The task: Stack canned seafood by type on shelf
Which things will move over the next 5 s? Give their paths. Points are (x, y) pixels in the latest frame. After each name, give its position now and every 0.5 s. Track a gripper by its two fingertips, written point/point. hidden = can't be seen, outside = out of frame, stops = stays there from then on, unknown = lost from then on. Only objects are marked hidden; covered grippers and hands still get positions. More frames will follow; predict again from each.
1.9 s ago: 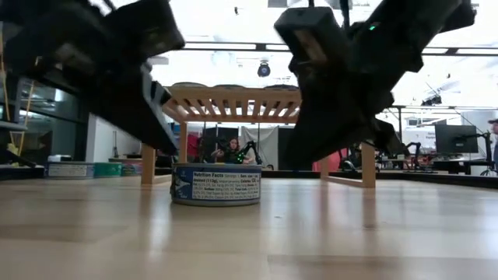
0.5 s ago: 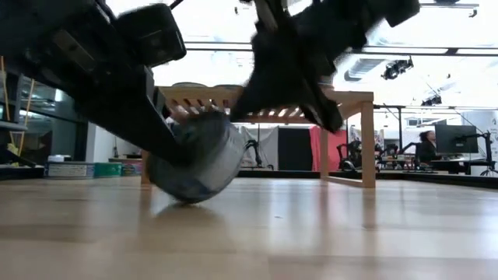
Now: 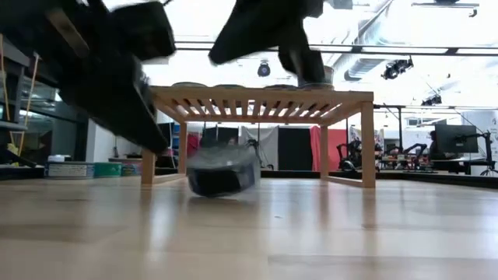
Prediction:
blue seafood can: (223, 171) (224, 175) (225, 179) (234, 181) (242, 184) (245, 184) (240, 178) (223, 163) (218, 157) (229, 157) (240, 125)
robot's left gripper: (168, 152)/(168, 152) (196, 92)/(196, 92) (203, 161)/(203, 161) (210, 172)/(210, 172) (212, 180)/(212, 180) (216, 180)/(216, 180) (213, 180)/(213, 180) (206, 179)/(206, 179) (148, 84)/(148, 84) (139, 17)/(139, 17) (139, 22)/(139, 22)
robot's right gripper: (213, 61)/(213, 61) (290, 92)/(290, 92) (280, 173)/(280, 173) (268, 169)/(268, 169) (303, 182)/(303, 182) (284, 173)/(284, 173) (259, 147)/(259, 147) (232, 103)/(232, 103) (213, 11)/(213, 12) (224, 77)/(244, 94) (230, 142)/(250, 148)

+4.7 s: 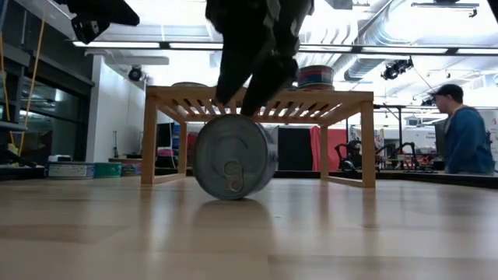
blue seafood can: (236, 156) (242, 104) (249, 53) (255, 1) (257, 34) (267, 50) (275, 67) (274, 70) (273, 72) (273, 72) (275, 75)
robot's left gripper: (139, 20)/(139, 20) (138, 24)/(138, 24) outside outside outside outside outside outside outside outside outside
robot's right gripper: (222, 103)/(244, 118) (249, 152)/(264, 155) (395, 75)/(394, 84) outside (257, 27)/(262, 38) (274, 40)/(282, 47) (274, 65)/(282, 72) (267, 61)/(281, 74) (265, 61)/(281, 75) (265, 51)/(287, 71) (264, 50)/(288, 69)

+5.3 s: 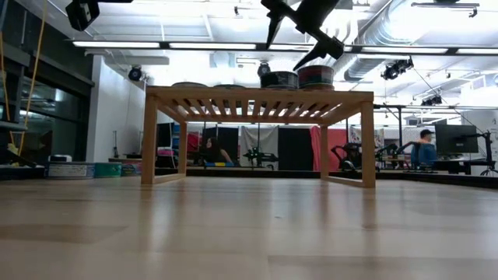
blue albacore tuna can: (71, 170) (71, 170) (71, 170) (71, 170) (70, 170) (69, 170) (73, 171) (83, 172) stops
robot's left gripper: outside outside (127, 96)/(127, 96) (86, 134)/(86, 134) (70, 158)/(70, 158) (61, 165)/(61, 165) (61, 167)/(61, 167) (79, 160)/(79, 160) (107, 141)/(107, 141) (94, 125)/(94, 125) (84, 150)/(84, 150)
robot's right gripper: (267, 50)/(292, 69) (271, 18)/(295, 41) (277, 9)/(305, 36) (282, 10)/(302, 36) (279, 8)/(300, 35) outside/(285, 21) outside/(280, 14) outside/(279, 13) outside/(277, 10) outside/(282, 15) outside/(283, 17)

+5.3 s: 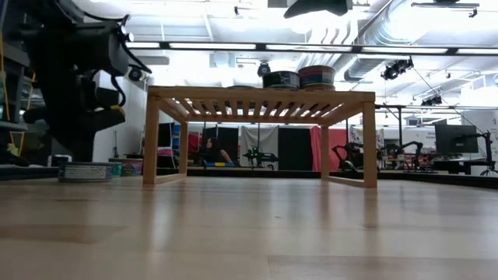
blue albacore tuna can: (86, 172) (72, 175) (98, 178) (157, 182) (181, 184) (181, 184) (181, 184) (182, 184) (189, 184) (183, 171) (179, 154)
robot's left gripper: (88, 164)/(88, 164) (65, 166)/(65, 166) (89, 173)/(89, 173) (187, 163)/(187, 163) (173, 67)/(173, 67) (153, 113)/(153, 113) (153, 120)/(153, 120) (144, 142)/(144, 142) (155, 166)/(155, 166) (148, 178)/(148, 178) (141, 187)/(141, 187)
robot's right gripper: outside/(283, 17) outside/(293, 12) outside/(369, 31) (391, 43)/(406, 82) (402, 154)/(419, 174) (244, 111)/(287, 158) (284, 156)/(286, 157) (255, 176)/(255, 176) (255, 188)/(255, 188) (227, 165)/(227, 165) (188, 103)/(188, 103)

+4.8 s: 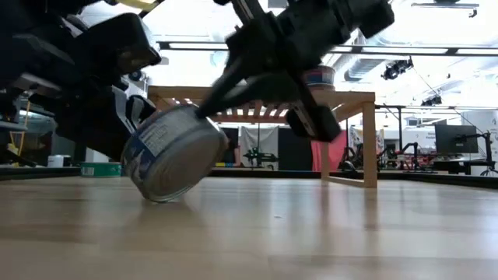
blue albacore tuna can: (174, 153) (185, 155) (194, 165) (203, 177) (205, 183) (194, 180) (186, 178) (182, 181) (179, 184) (172, 184) (164, 184)
robot's left gripper: (148, 180)/(148, 180) (145, 183)/(145, 183) (165, 143)/(165, 143) (189, 144)/(189, 144) (181, 174)/(181, 174) (179, 174)/(179, 174) (173, 174)/(173, 174) (174, 162)/(174, 162) (157, 139)/(157, 139) (142, 164)/(142, 164) (133, 167)/(133, 167)
robot's right gripper: (200, 121)/(200, 121) (189, 102)/(189, 102) (228, 96)/(228, 96) (259, 173)/(259, 173) (260, 176)/(260, 176) (232, 156)/(232, 156) (222, 135)/(222, 135) (186, 83)/(186, 83) (255, 147)/(255, 147) (245, 188)/(245, 188) (223, 184)/(223, 184)

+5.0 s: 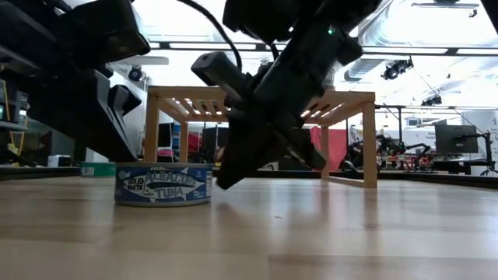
blue albacore tuna can: (163, 184) (153, 175) (161, 158) (193, 154) (193, 154) (191, 155) (189, 157) (188, 157) (197, 146) (220, 119) (407, 140)
robot's left gripper: (134, 167)/(134, 167) (137, 166)/(137, 166) (153, 148)/(153, 148) (153, 148)/(153, 148) (111, 133)/(111, 133) (139, 27)/(139, 27) (127, 35)/(127, 35) stops
robot's right gripper: (221, 185)/(221, 185) (195, 168)/(195, 168) (146, 96)/(146, 96) (143, 85)/(143, 85) (183, 2)/(183, 2) (175, 52)/(180, 56) (170, 70)/(219, 96) (170, 95)/(219, 117) (156, 144)/(215, 163) (209, 112)/(227, 118) (415, 118)/(416, 119)

